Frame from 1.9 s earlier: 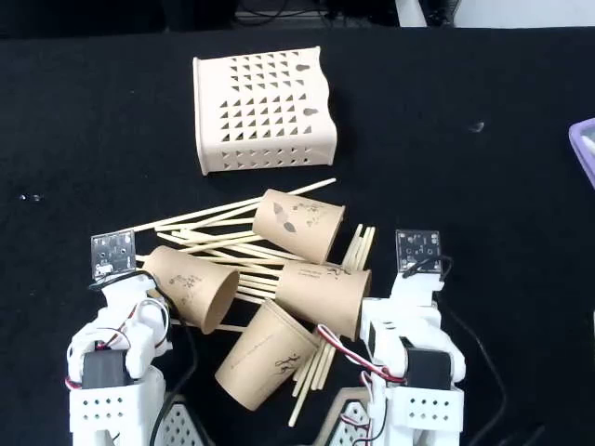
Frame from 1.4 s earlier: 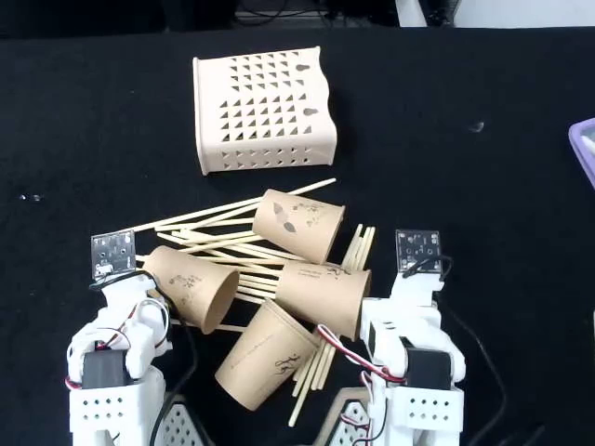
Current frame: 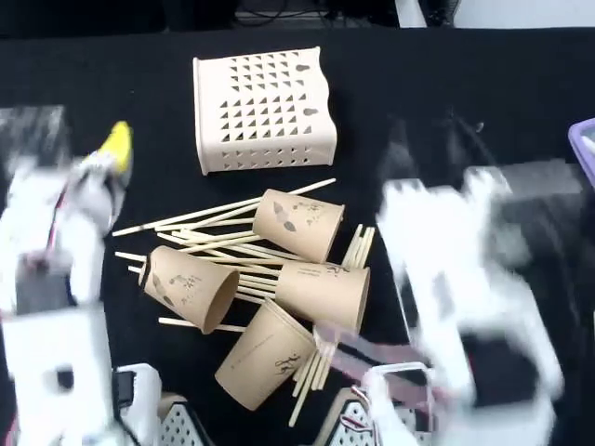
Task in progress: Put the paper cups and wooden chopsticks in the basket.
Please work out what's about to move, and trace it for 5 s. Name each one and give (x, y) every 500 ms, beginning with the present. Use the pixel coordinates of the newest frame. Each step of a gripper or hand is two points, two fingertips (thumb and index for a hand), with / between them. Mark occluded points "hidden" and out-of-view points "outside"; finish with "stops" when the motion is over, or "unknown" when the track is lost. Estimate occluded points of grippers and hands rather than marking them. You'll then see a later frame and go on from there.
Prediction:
beige perforated plastic basket: (265, 111) (265, 111) (262, 110) (253, 108) (151, 90) (151, 90) (152, 93) (153, 96) (226, 117) (284, 135) (284, 138)
left gripper: (122, 123)/(65, 149) (194, 106)/(139, 111) (203, 98)/(156, 106) (191, 96)/(151, 108) (128, 125)/(100, 136) (74, 71)/(33, 98) (111, 85)/(79, 103) (147, 100)/(125, 108) (210, 118)/(191, 116) (262, 132)/(244, 123) (270, 123)/(245, 121)
right gripper: (395, 121)/(452, 111) (359, 146)/(408, 149) (349, 152)/(398, 158) (349, 152)/(397, 158) (349, 152)/(397, 158) (349, 152)/(397, 158) (349, 152)/(397, 158) (349, 152)/(397, 158) (345, 131)/(391, 137) (341, 115)/(380, 122) (346, 123)/(369, 128)
hand on the left: outside outside (91, 418)/(91, 443) (48, 438)/(46, 444) outside outside outside outside outside outside outside

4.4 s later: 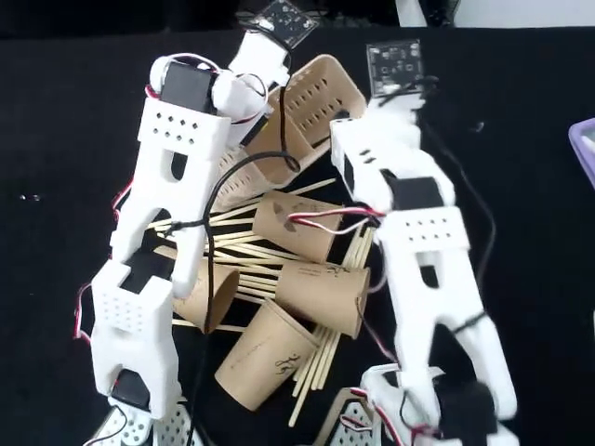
beige perforated plastic basket: (284, 135) (284, 137) (284, 140) (284, 140) (278, 138) (266, 133) (258, 136) (252, 136) stops
left gripper: (261, 132)/(244, 123) (267, 128)/(245, 123) (273, 97)/(231, 108) (252, 87)/(193, 96) (238, 159)/(199, 161) (210, 165)/(195, 169) (201, 135)/(186, 138) (193, 107)/(173, 112) (191, 84)/(145, 99) (182, 67)/(116, 83) (179, 119)/(111, 136)
right gripper: (342, 113)/(386, 121) (341, 121)/(366, 127) (361, 128)/(377, 133) (361, 128)/(377, 133) (351, 130)/(368, 134) (334, 132)/(351, 135) (326, 128)/(342, 131) (320, 124)/(341, 126) (325, 114)/(367, 120) (341, 106)/(400, 117) (349, 161)/(400, 156)

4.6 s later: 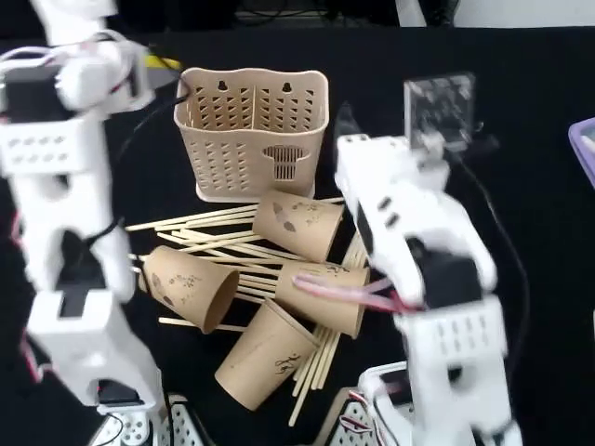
brown paper cup with lettering: (324, 297) (324, 297) (324, 297) (324, 301) (324, 306) (331, 308) (367, 294) (403, 281) (424, 272) stops
left gripper: (179, 64)/(110, 79) (178, 133)/(111, 151) (177, 202)/(113, 222) (177, 229)/(113, 251) stops
right gripper: (345, 104)/(407, 116) (350, 175)/(398, 166) (356, 246)/(389, 217) (354, 282)/(376, 251) (349, 295)/(360, 275) (351, 301)/(356, 291) (389, 284)/(395, 275) (426, 268)/(435, 260) (447, 256)/(457, 250) stops

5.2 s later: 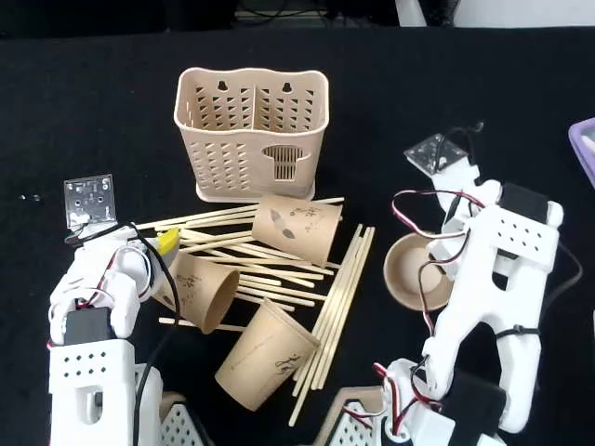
brown paper cup with lettering: (422, 272) (445, 242) (366, 154) (295, 92) (284, 100) (286, 111) stops
brown paper cup with leaf print: (297, 229) (297, 229) (297, 229) (297, 229) (297, 229) (297, 229) (297, 229) (297, 229) (297, 228) (326, 225) (372, 235)
right gripper: (444, 257)/(455, 250) (470, 229)/(481, 221) (395, 136)/(409, 133) (324, 76)/(339, 74) (308, 87)/(323, 84) (315, 90)/(340, 87) (329, 145)/(360, 137) (324, 243)/(346, 228) (319, 243)/(331, 234) (346, 242)/(356, 235) (390, 248)/(399, 240)

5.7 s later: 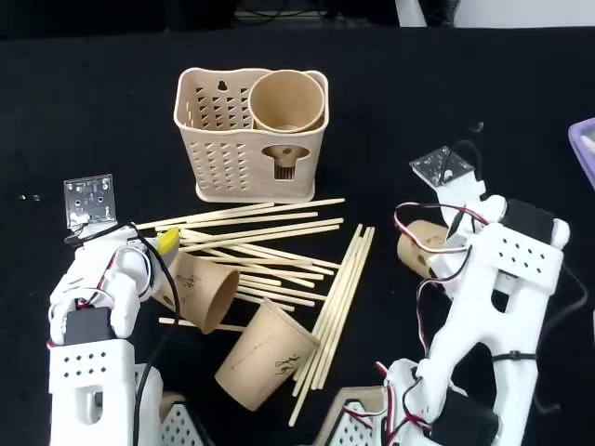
brown paper cup with leaf print: (441, 256) (450, 235) (427, 110) (342, 83) (295, 91) (287, 103) stops
brown paper cup with leaf print: (191, 287) (191, 287) (191, 287) (191, 287) (191, 287) (191, 287) (191, 287) (191, 287) (191, 287) (188, 324) (267, 243)
wooden chopstick: (242, 329) (242, 329) (242, 329) (242, 329) (242, 329) (242, 329) (242, 329) (242, 329) (242, 329) (237, 348) (237, 348)
left gripper: (178, 229)/(113, 251) (178, 229)/(113, 251) (178, 229)/(113, 251) (178, 229)/(113, 251) (178, 229)/(113, 251) (178, 229)/(113, 251) (159, 227)/(99, 254) (128, 225)/(75, 259) (98, 222)/(50, 265) stops
right gripper: (456, 258)/(464, 250) (465, 246)/(473, 238) (418, 117)/(409, 125) (331, 95)/(322, 103) (292, 100)/(297, 93) (302, 119)/(331, 77) (291, 168)/(321, 118) (256, 238)/(273, 203) (221, 308)/(225, 288) (218, 314)/(221, 303) (290, 226)/(299, 216)

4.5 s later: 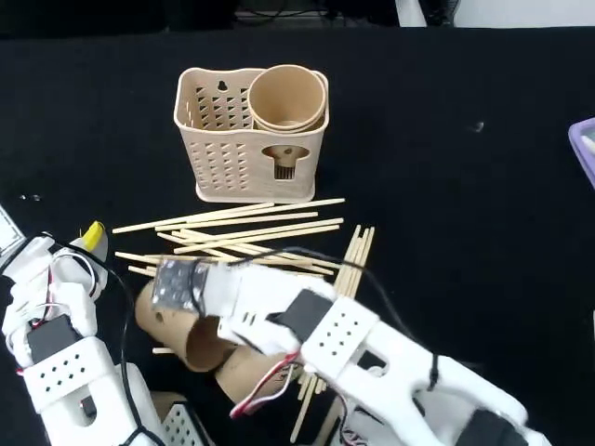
brown paper cup with leaf print: (188, 324) (267, 243) (290, 85) (274, 75) (284, 91) (287, 97) stops
brown paper cup with lettering: (268, 358) (268, 358) (268, 358) (268, 358) (268, 358) (268, 358) (268, 358) (268, 358) (268, 358) (290, 354) (326, 348)
left gripper: (98, 222)/(50, 265) (98, 222)/(50, 265) (99, 221)/(51, 264) (111, 219)/(60, 258) stops
right gripper: (218, 314)/(221, 303) (290, 226)/(299, 216) (324, 59)/(340, 53) (303, 52)/(316, 47) (316, 49)/(346, 45) (310, 178)/(341, 160) (293, 308)/(313, 278) (284, 335)/(299, 306) (283, 330)/(292, 312) (307, 322)/(314, 312) (347, 314)/(355, 304)

